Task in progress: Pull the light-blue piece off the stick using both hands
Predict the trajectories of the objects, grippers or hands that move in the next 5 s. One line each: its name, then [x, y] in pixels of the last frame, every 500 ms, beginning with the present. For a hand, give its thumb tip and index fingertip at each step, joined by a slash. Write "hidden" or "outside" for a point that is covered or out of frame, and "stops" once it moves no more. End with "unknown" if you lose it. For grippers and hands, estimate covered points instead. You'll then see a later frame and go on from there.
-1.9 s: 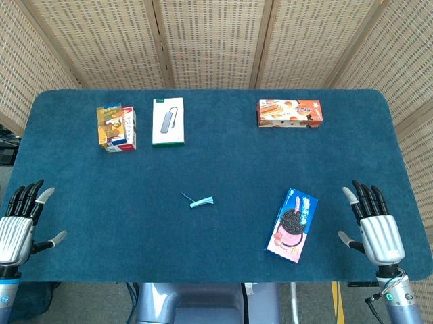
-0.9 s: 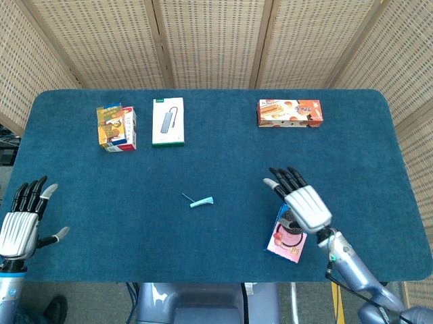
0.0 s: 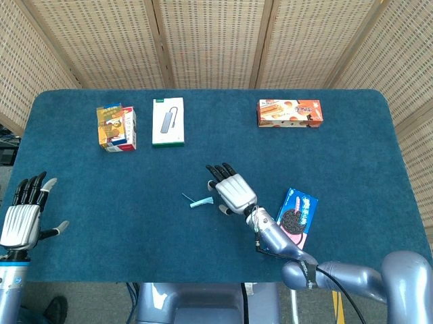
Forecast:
light-blue stick-shaped note pad: [202, 202] [202, 202] [202, 202] [202, 202] [202, 202] [202, 201] [201, 199] [199, 200] [194, 205] stops
thin light-blue paper strip: [189, 198] [189, 198] [189, 198] [189, 198] [189, 198] [189, 197] [187, 195] [185, 196] [180, 202] stops
left robot hand: [68, 222]/[56, 179] [66, 222]/[54, 178] [65, 221]/[53, 178] [64, 221]/[51, 178] [66, 221]/[53, 178] [70, 220]/[61, 177] [88, 208]/[87, 165] [124, 201]/[132, 169] [154, 200]/[167, 178] [168, 201]/[175, 189] [171, 202]/[176, 193]
right robot hand: [220, 207]/[210, 189] [211, 206]/[202, 193] [206, 206]/[199, 196] [206, 205]/[199, 198] [207, 203]/[204, 198] [208, 201]/[205, 197] [208, 199]/[205, 194] [206, 200]/[203, 196] [201, 205]/[198, 200] [198, 206]/[195, 202] [197, 205]/[195, 200]

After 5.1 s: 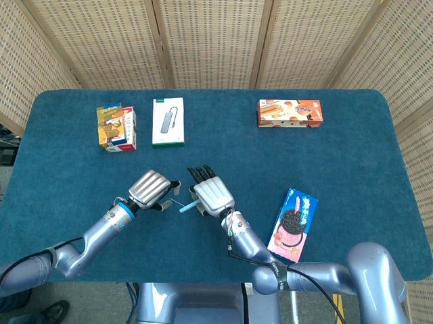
light-blue stick-shaped note pad: [191, 205] [192, 205] [193, 204] [193, 205] [193, 204] [193, 204] [200, 200] [205, 197] [208, 195] stops
thin light-blue paper strip: [177, 202] [178, 203] [178, 201] [179, 203] [177, 203] [177, 202] [169, 199] [152, 192] [136, 178] [122, 198] [122, 211]
left robot hand: [171, 202]/[176, 194] [171, 202]/[175, 194] [173, 204]/[177, 196] [175, 204]/[177, 199] [175, 205]/[176, 201] [175, 204]/[175, 200] [164, 199]/[165, 196] [147, 193]/[147, 190] [131, 180]/[131, 176] [119, 187]/[127, 165] [90, 185]/[92, 143]
right robot hand: [198, 205]/[196, 200] [199, 204]/[196, 199] [199, 203]/[197, 199] [200, 204]/[198, 199] [200, 203]/[198, 198] [200, 203]/[198, 198] [206, 200]/[204, 195] [212, 196]/[210, 192] [214, 195]/[212, 190] [214, 204]/[200, 163] [240, 190]/[225, 148]

